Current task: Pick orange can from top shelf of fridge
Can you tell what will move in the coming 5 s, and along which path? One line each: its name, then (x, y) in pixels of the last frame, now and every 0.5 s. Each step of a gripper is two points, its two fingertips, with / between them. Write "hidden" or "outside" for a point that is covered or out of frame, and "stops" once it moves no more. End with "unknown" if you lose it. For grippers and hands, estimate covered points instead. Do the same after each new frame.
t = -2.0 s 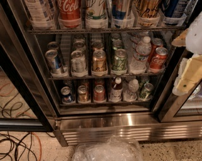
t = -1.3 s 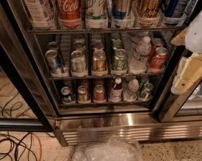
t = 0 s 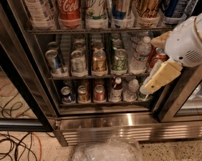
robot gripper: (141, 91)/(151, 42) (136, 88)/(149, 41) (124, 85)/(144, 42) (111, 83)/(137, 45) (97, 80)/(129, 49) (91, 76)/(126, 45) (88, 74)/(126, 45) (101, 75)/(143, 53) (112, 81)/(154, 64) (115, 85)/(159, 68) (113, 83)/(158, 67)

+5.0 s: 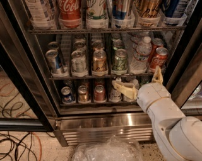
robot gripper: (113, 83)/(158, 67) (114, 77)/(162, 61) (115, 72)/(167, 56) (115, 72)/(167, 56) (116, 68)/(169, 53) (116, 62)/(171, 47) (116, 53)/(173, 40) (115, 50)/(172, 38) (114, 42)/(171, 33) (114, 41)/(171, 33) (115, 40)/(172, 31)

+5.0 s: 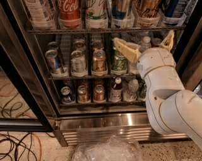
robot gripper: (115, 40)/(172, 31) (118, 32)/(175, 25) (121, 24)/(178, 18) (131, 19)/(166, 15) (132, 18)/(165, 14) (133, 3)/(165, 0) (133, 3)/(165, 0) (133, 2)/(164, 0) (135, 1)/(162, 0) (136, 1)/(162, 0) (137, 0)/(161, 0)

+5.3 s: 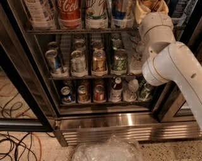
orange LaCroix can: (150, 8) (150, 7) (150, 5) (151, 5) (151, 5) (154, 2) (156, 1) (156, 1) (157, 1) (158, 2) (158, 4)
robot gripper: (138, 0)/(161, 0) (138, 0)/(161, 0) (137, 0)/(162, 0) (138, 0)/(163, 0) (138, 0)/(164, 0) (140, 0)/(167, 0) (141, 0)/(169, 0) (141, 0)/(169, 0) (142, 0)/(170, 0) (142, 0)/(172, 0) (142, 0)/(173, 0)

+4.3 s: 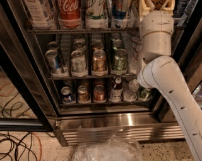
orange LaCroix can: (157, 2) (158, 3) (159, 6) (159, 7) (161, 7) (163, 7) (161, 8) (158, 9) (147, 22) (135, 41) (122, 63)
orange LaCroix can: (143, 6) (144, 6) (144, 7) (144, 7) (146, 8) (147, 9) (147, 10) stops
robot gripper: (142, 0)/(172, 0) (142, 0)/(173, 0) (142, 1)/(174, 1) (142, 3)/(174, 3) (143, 4)/(176, 4) (144, 6)/(178, 5) (142, 8)/(176, 8) (138, 12)/(173, 10) (127, 27)/(162, 22) (115, 48)/(149, 39) (104, 70)/(136, 58)

